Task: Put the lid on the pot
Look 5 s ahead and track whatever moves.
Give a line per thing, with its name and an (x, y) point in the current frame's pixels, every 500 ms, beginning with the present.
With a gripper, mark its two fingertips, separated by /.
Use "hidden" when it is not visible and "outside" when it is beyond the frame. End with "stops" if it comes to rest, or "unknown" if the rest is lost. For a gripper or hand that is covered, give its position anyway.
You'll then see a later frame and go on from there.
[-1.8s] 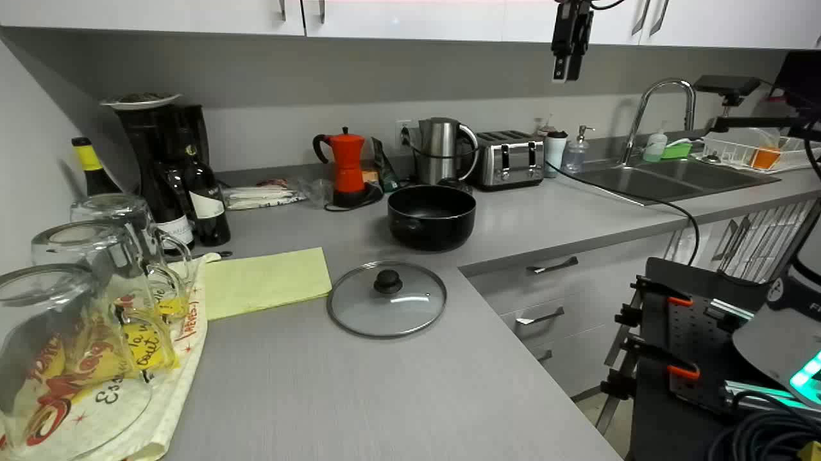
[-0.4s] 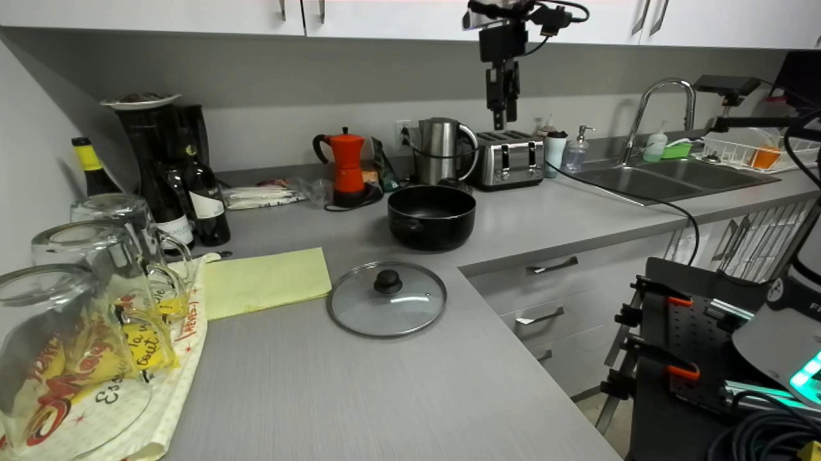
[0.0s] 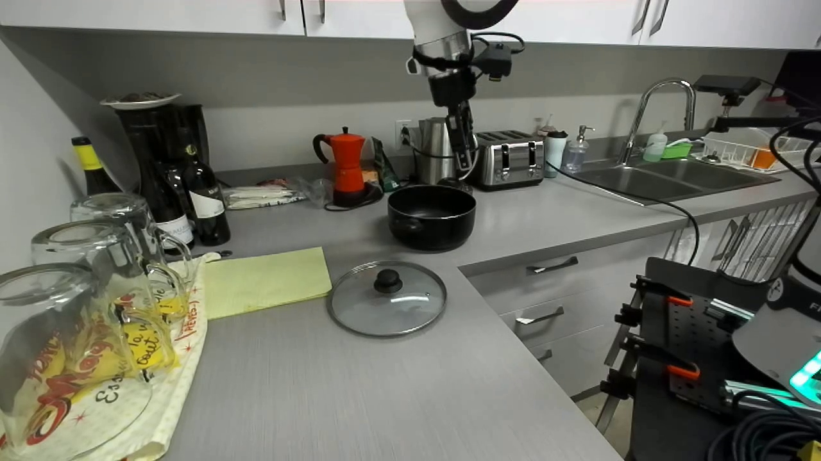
gripper: (471, 148)/(467, 167) (433, 177)/(438, 200) (411, 205)/(423, 228) (399, 233)/(416, 255) (394, 252)/(413, 273) (388, 258)/(407, 280) (383, 257)/(402, 278) (385, 262)/(404, 283) (388, 270)/(400, 282) (388, 270)/(399, 281) (383, 258)/(394, 269)

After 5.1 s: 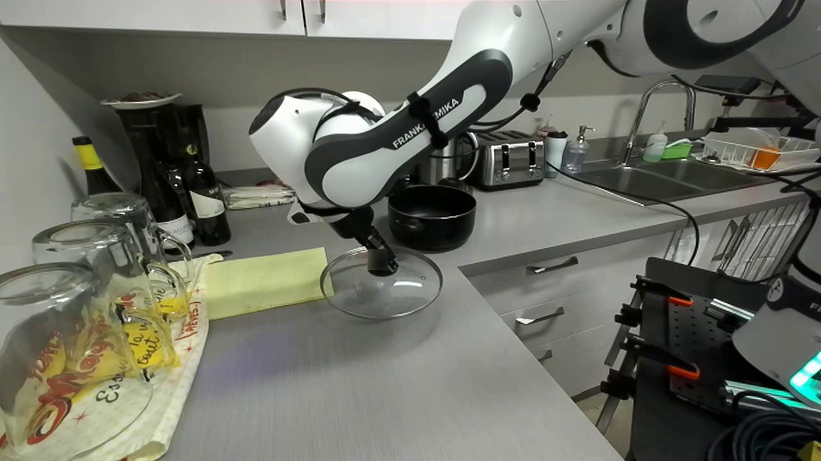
glass lid with black knob: (381, 282) (388, 253) (398, 227) (413, 207) (428, 186) (437, 179) (442, 181) (443, 184) (440, 187) stops
gripper: (383, 254)/(394, 265) (389, 227)/(403, 237) (397, 195)/(411, 205) (414, 173)/(424, 183) (433, 159)/(440, 167) (446, 161)/(450, 168) (452, 164)/(454, 170) (452, 166)/(452, 172) (447, 172)/(448, 179) stops

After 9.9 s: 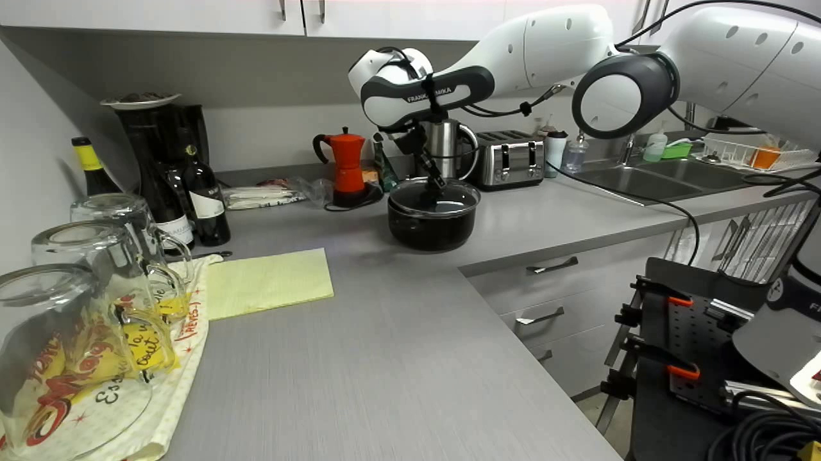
glass lid with black knob: (434, 196) (435, 190) (437, 183) (428, 176) (408, 186) (386, 192) (382, 191) (382, 188) (387, 190) (403, 183) (423, 173)
gripper: (440, 178)/(444, 184) (439, 172)/(445, 178) (439, 165)/(447, 170) (426, 157)/(438, 160) (405, 167)/(418, 170) (383, 173)/(397, 176) (379, 172)/(393, 176) (379, 171)/(393, 175) (383, 172)/(398, 178) (400, 170)/(413, 177) (424, 154)/(437, 162)

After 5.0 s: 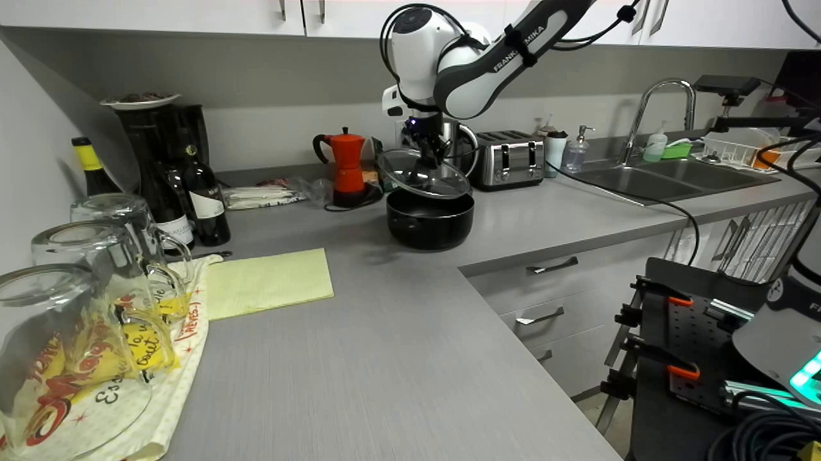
glass lid with black knob: (423, 173) (435, 176) (439, 180) (433, 183) (427, 187) (426, 193) (427, 196) stops
gripper: (424, 154)/(437, 162) (439, 157)/(452, 165) (439, 160)/(451, 166) (432, 164)/(443, 171) (426, 168)/(437, 175) (425, 176)/(436, 182) (426, 178)/(437, 184) stops

